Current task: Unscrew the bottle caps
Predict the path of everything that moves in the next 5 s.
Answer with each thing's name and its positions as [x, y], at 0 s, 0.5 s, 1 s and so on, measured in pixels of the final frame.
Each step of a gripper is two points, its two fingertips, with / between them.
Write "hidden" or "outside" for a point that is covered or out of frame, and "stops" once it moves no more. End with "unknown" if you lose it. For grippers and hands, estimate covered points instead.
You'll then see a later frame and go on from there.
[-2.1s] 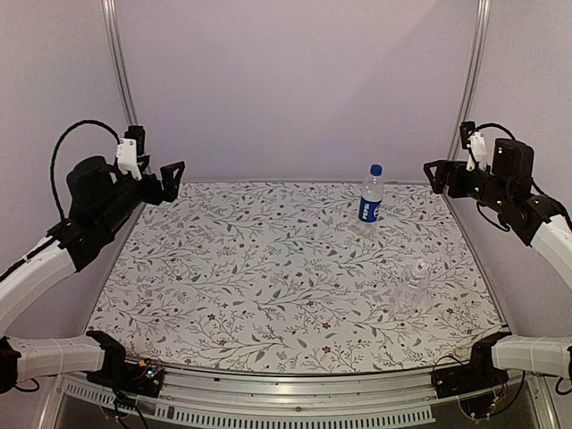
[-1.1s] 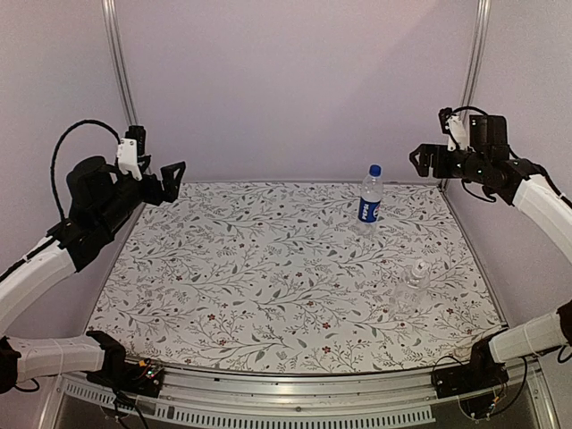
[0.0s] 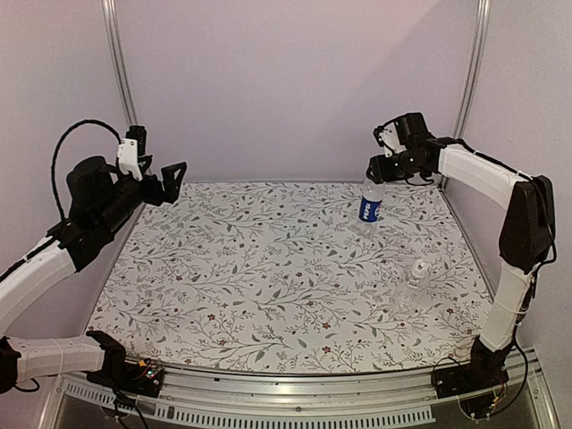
clear Pepsi bottle with blue label: [370, 203] [374, 206] [339, 201] [306, 212] [287, 206] [281, 209] [279, 215] [275, 219] [272, 220] [271, 216] [271, 215]
blue bottle cap: [375, 170] [378, 172] [352, 161] [326, 168] [314, 158] [307, 159] [302, 166] [299, 169] [295, 171] [287, 164] [283, 161]
robot's left gripper: [151, 159]/[185, 166] [155, 160]/[188, 167] [203, 177]/[230, 195] [258, 184]/[276, 215] [273, 201]/[286, 230] [279, 209]/[289, 231] [281, 208]/[289, 228] [283, 213]/[290, 230] [282, 217]/[287, 229] [278, 214]/[284, 224] [279, 212]/[285, 221]
robot's right gripper: [368, 174]/[383, 172] [371, 174]/[380, 173] [340, 163]/[348, 161] [311, 169]/[316, 167] [300, 161]/[304, 158] [294, 163]/[297, 160] [289, 172]/[292, 169] [284, 173]/[287, 170] [284, 176]/[287, 172] [277, 165]/[290, 157] [272, 149]/[286, 146]

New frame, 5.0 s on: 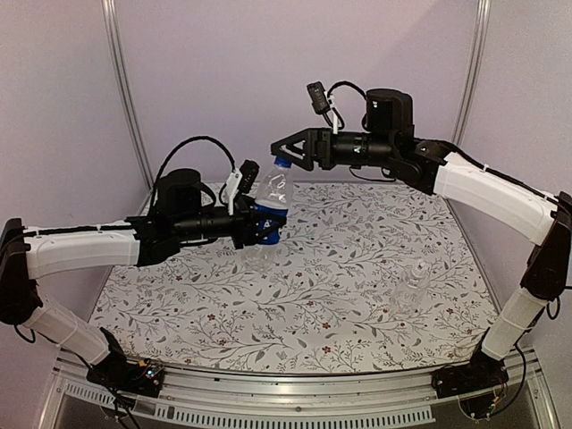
clear Pepsi bottle with blue label: [271, 214] [271, 214] [271, 214] [271, 214] [270, 219] [271, 227] [273, 240] [272, 233] [270, 217] [268, 214] [267, 213]
blue bottle cap: [283, 161] [282, 160] [282, 160] [282, 160] [282, 164] [283, 171] [287, 182] [287, 177] [283, 164] stops
robot's left gripper: [279, 212]/[285, 221] [279, 212]/[285, 220] [279, 212]/[285, 220] [279, 212]/[285, 219] [279, 212]/[285, 220] [284, 229]/[285, 238] [287, 248]/[282, 258] [287, 227]/[288, 237] [274, 213]/[283, 220] [270, 212]/[281, 219] [269, 211]/[280, 218]
robot's right gripper: [272, 149]/[286, 146] [266, 153]/[277, 151] [268, 152]/[275, 151] [268, 153]/[274, 152] [269, 155]/[274, 154] [270, 174]/[269, 168] [279, 191]/[271, 183] [276, 181]/[271, 162] [273, 140]/[293, 140] [266, 154]/[283, 155] [268, 157]/[277, 158]

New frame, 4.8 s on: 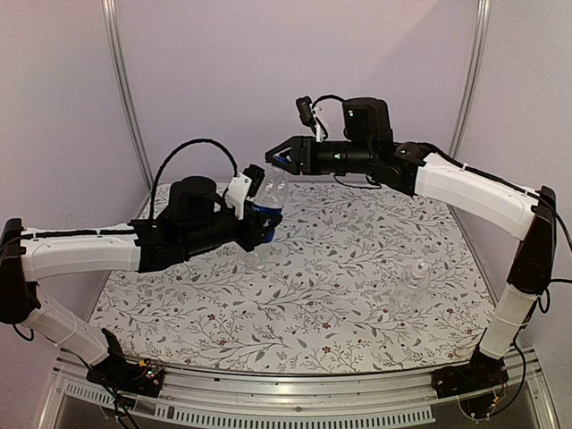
clear Pepsi bottle with blue label: [267, 213] [267, 213] [277, 224] [282, 235] [283, 238] [281, 229] [275, 222] [272, 221] [272, 222] [273, 226] [278, 237]
blue bottle cap: [280, 161] [280, 162] [289, 169] [295, 178] [297, 181] [292, 175] [285, 172] [282, 170] [282, 169] [282, 171] [288, 180]
robot's left gripper: [269, 211]/[280, 218] [270, 212]/[280, 219] [280, 216]/[289, 225] [298, 242]/[297, 254] [298, 242]/[298, 254] [289, 228]/[295, 238] [279, 220]/[288, 229] [277, 220]/[286, 229] [275, 219]/[285, 228] [282, 224]/[289, 235] [294, 243]/[292, 256]
robot's right gripper: [266, 157]/[279, 159] [268, 158]/[275, 158] [273, 160]/[277, 158] [286, 181]/[280, 175] [286, 183]/[276, 172] [279, 167]/[284, 154] [273, 146]/[294, 145] [267, 164]/[282, 163] [270, 164]/[276, 164] [269, 169]/[271, 165] [281, 184]/[275, 177]

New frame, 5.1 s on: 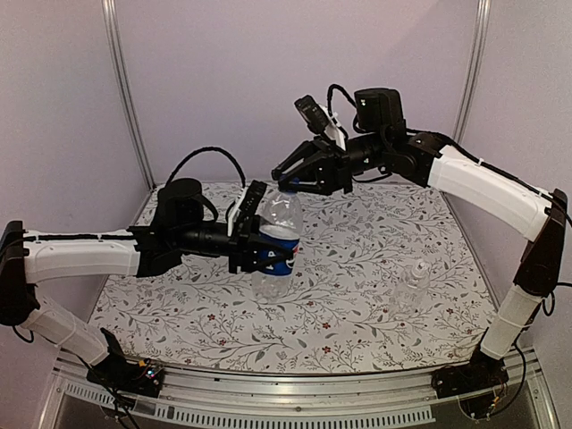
clear Pepsi bottle with blue label: [279, 240] [276, 225] [268, 216] [267, 215] [266, 215] [266, 215] [266, 216] [271, 224] [277, 234] [275, 223] [271, 216]
blue bottle cap: [289, 182] [284, 171] [275, 165] [274, 164] [274, 164] [274, 165] [275, 166] [286, 170] [291, 177] [287, 168] [282, 164]
robot's left gripper: [293, 242]/[293, 254] [285, 223]/[291, 234] [273, 215]/[283, 223] [271, 213]/[282, 222] [269, 213]/[280, 221] [269, 214]/[280, 222] [268, 215]/[279, 223] [279, 220]/[287, 231] [291, 236]/[290, 247] [282, 221]/[288, 230] [276, 215]/[283, 223]
robot's right gripper: [281, 184]/[275, 176] [277, 166]/[287, 151] [274, 132]/[297, 132] [260, 154]/[280, 152] [261, 157]/[273, 156] [261, 162]/[271, 161] [262, 165]/[270, 164] [276, 168]/[278, 164] [285, 180]/[282, 173] [284, 169]/[290, 155] [276, 142]/[298, 142]

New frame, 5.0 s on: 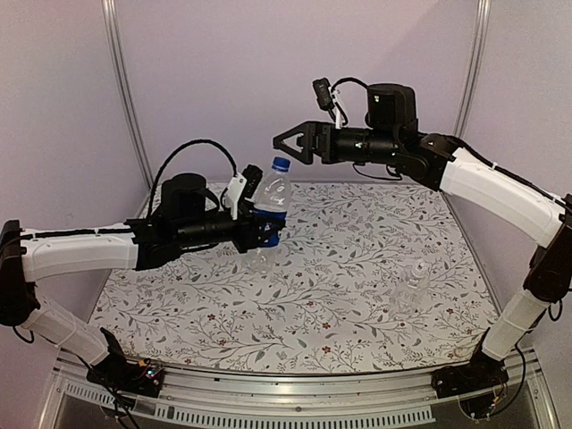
blue bottle cap: [282, 164] [280, 162] [281, 163] [284, 166] [287, 169] [290, 172] [286, 167] [282, 164] stops
robot's left gripper: [275, 215]/[283, 223] [271, 211]/[280, 218] [270, 212]/[279, 219] [270, 212]/[279, 220] [283, 222]/[288, 232] [289, 230]/[291, 240] [284, 222]/[289, 231] [280, 217]/[286, 225] [276, 215]/[284, 222] stops
robot's right gripper: [274, 143]/[297, 143] [264, 158]/[281, 158] [268, 159]/[277, 158] [269, 159]/[276, 158] [280, 169]/[281, 163] [287, 175]/[285, 168] [284, 178]/[287, 160] [285, 174]/[301, 162] [289, 151]/[314, 149] [275, 143]/[304, 142] [265, 164]/[286, 163]

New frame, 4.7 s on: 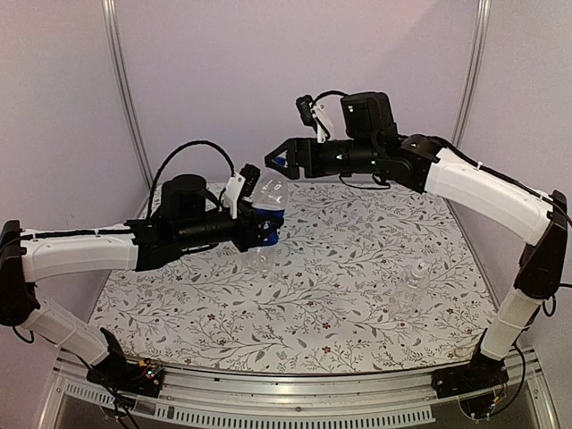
clear Pepsi bottle with blue label: [269, 214] [269, 216] [270, 215] [274, 222] [278, 229] [275, 224] [272, 217] [271, 213] stops
blue bottle cap: [278, 163] [278, 164] [279, 163] [285, 169] [291, 176] [288, 171] [284, 165] [281, 162] stops
robot's left gripper: [274, 215]/[282, 222] [274, 216]/[283, 223] [275, 217]/[283, 224] [277, 218]/[285, 226] [289, 232]/[291, 243] [286, 225]/[290, 235] [280, 217]/[287, 226] [276, 214]/[284, 222] [273, 213]/[282, 221] stops
robot's right gripper: [266, 161]/[291, 160] [265, 163]/[283, 162] [267, 161]/[278, 160] [270, 163]/[276, 161] [282, 176]/[281, 169] [281, 181]/[285, 161] [279, 155]/[298, 148] [266, 143]/[289, 142] [264, 154]/[281, 153] [265, 155]/[278, 155] [267, 157]/[274, 157]

